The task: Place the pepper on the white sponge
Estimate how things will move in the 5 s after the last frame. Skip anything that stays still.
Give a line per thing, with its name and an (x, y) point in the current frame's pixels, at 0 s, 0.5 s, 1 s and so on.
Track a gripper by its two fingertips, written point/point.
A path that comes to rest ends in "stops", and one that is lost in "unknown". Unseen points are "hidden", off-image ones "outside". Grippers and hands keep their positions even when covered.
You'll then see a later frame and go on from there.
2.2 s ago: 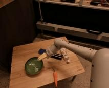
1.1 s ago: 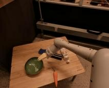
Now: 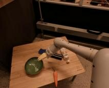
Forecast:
robot's right gripper: (46, 58)/(38, 60) (55, 55)/(46, 58) (65, 56)/(53, 61) (64, 56)/(52, 61) (61, 66)/(48, 71) (61, 75)/(48, 80) (58, 77)/(46, 81) (58, 76)/(46, 80) (58, 73)/(46, 76) stops

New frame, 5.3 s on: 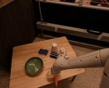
orange carrot-shaped pepper: (55, 78) (55, 78) (56, 78) (55, 78) (54, 78) (53, 77) (52, 65) (48, 57) (42, 51) (43, 53) (43, 52)
robot's right gripper: (57, 73)/(46, 76) (58, 73)/(46, 77) (57, 74)/(46, 78) (55, 75)/(49, 77) (55, 75)/(49, 77) (54, 73)/(49, 74) (53, 61)/(48, 62) (47, 53)/(42, 54) (43, 49)/(38, 51) (43, 50)/(39, 52) (44, 49)/(39, 51)

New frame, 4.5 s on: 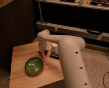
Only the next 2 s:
robot's right gripper: (43, 50)/(39, 52) (44, 49)/(39, 51) (45, 49)/(37, 51) (46, 49)/(36, 52) (47, 49)/(37, 51)

